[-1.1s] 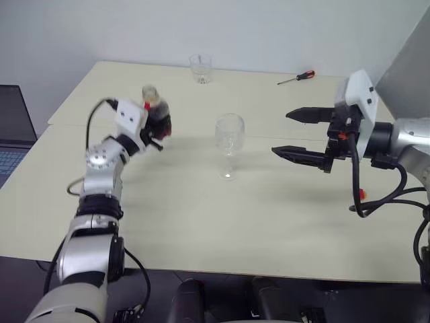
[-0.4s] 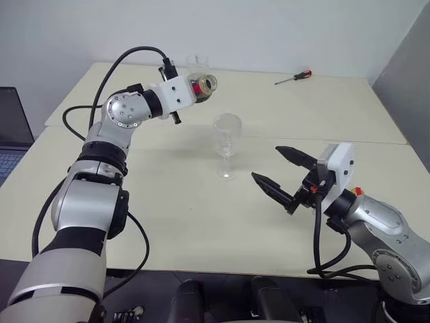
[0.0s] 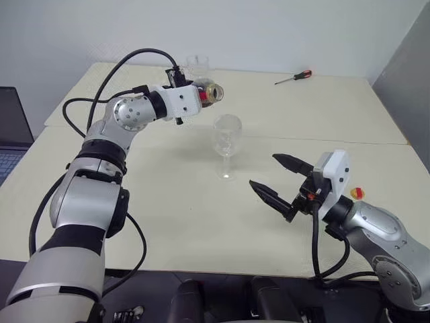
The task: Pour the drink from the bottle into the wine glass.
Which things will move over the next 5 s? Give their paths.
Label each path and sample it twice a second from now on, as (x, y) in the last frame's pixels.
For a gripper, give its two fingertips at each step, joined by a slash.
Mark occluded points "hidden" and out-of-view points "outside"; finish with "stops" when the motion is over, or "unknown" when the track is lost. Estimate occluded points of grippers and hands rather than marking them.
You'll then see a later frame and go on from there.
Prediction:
plastic bottle of dark drink: (198, 93) (198, 91) (199, 90) (200, 90) (200, 91) (195, 88) (184, 80) (151, 109) (134, 132) (132, 135) (132, 135)
left gripper: (198, 100)/(191, 80) (195, 98)/(197, 79) (192, 95)/(202, 78) (191, 94)/(204, 78) (191, 94)/(204, 78) (190, 92)/(196, 77) (188, 87)/(177, 74) (160, 111)/(138, 107) (156, 133)/(119, 131) (148, 133)/(105, 130) (137, 129)/(96, 121)
right gripper: (272, 155)/(249, 181) (271, 151)/(248, 178) (270, 147)/(247, 175) (270, 151)/(248, 179) (271, 154)/(249, 182) (271, 152)/(249, 181) (270, 150)/(249, 180) (266, 146)/(246, 177) (258, 148)/(243, 179) (260, 147)/(248, 178) (274, 128)/(262, 158)

